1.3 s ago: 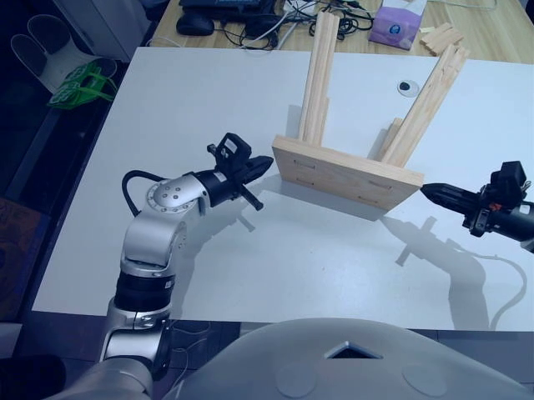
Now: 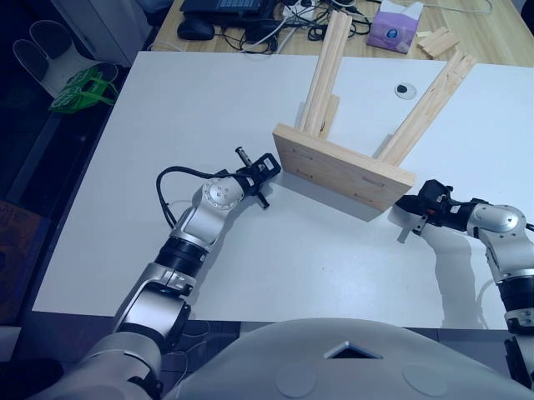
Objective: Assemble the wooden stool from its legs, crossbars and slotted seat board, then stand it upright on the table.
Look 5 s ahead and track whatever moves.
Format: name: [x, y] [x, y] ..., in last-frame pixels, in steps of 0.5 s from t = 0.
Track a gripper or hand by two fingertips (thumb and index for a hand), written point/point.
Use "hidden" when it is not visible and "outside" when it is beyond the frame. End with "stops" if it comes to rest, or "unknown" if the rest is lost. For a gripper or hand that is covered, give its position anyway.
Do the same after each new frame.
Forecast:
wooden stool: [362, 136] [363, 136] [364, 137] [365, 137] [372, 141] [366, 151] [353, 151] [365, 143] [362, 158] [365, 166] [365, 165]
left gripper: [282, 167]/[283, 169] [283, 167]/[284, 170] [284, 168]/[285, 170] [285, 169]/[285, 171] [290, 178]/[290, 180] [289, 200]/[290, 203] [280, 207]/[280, 210] [278, 193]/[278, 195] [279, 205]/[280, 207] [281, 205]/[282, 208] [280, 201]/[280, 203]
right gripper: [395, 203]/[395, 201] [396, 213]/[396, 211] [395, 220]/[395, 217] [390, 212]/[391, 209] [402, 212]/[402, 209] [412, 216]/[413, 213] [411, 220]/[412, 216] [411, 223]/[412, 219] [407, 230]/[407, 227] [403, 234]/[404, 231] [400, 234]/[401, 231]

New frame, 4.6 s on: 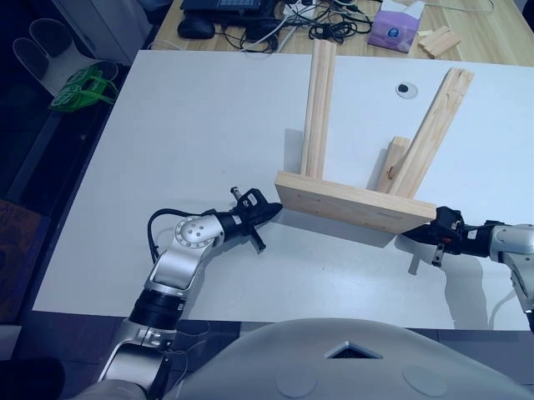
wooden stool: [366, 167] [365, 165] [363, 164] [364, 164] [367, 164] [366, 149] [364, 130] [364, 113] [362, 99] [356, 92] [350, 96]
left gripper: [281, 204]/[282, 207] [279, 200]/[280, 203] [277, 196]/[278, 198] [278, 198]/[279, 201] [279, 198]/[280, 201] [275, 183]/[276, 186] [270, 165]/[271, 168] [266, 147]/[267, 150] [261, 122]/[262, 125] [253, 92]/[255, 95] [242, 96]/[245, 99]
right gripper: [402, 234]/[403, 232] [400, 233]/[401, 231] [398, 233]/[398, 230] [399, 233]/[399, 230] [402, 233]/[403, 231] [406, 220]/[406, 218] [409, 204]/[409, 201] [416, 186]/[416, 183] [428, 163]/[429, 160] [440, 139]/[442, 135] [448, 133]/[451, 130]
human hand: outside outside [168, 9]/[170, 14] outside outside outside outside [191, 4]/[204, 16] stops

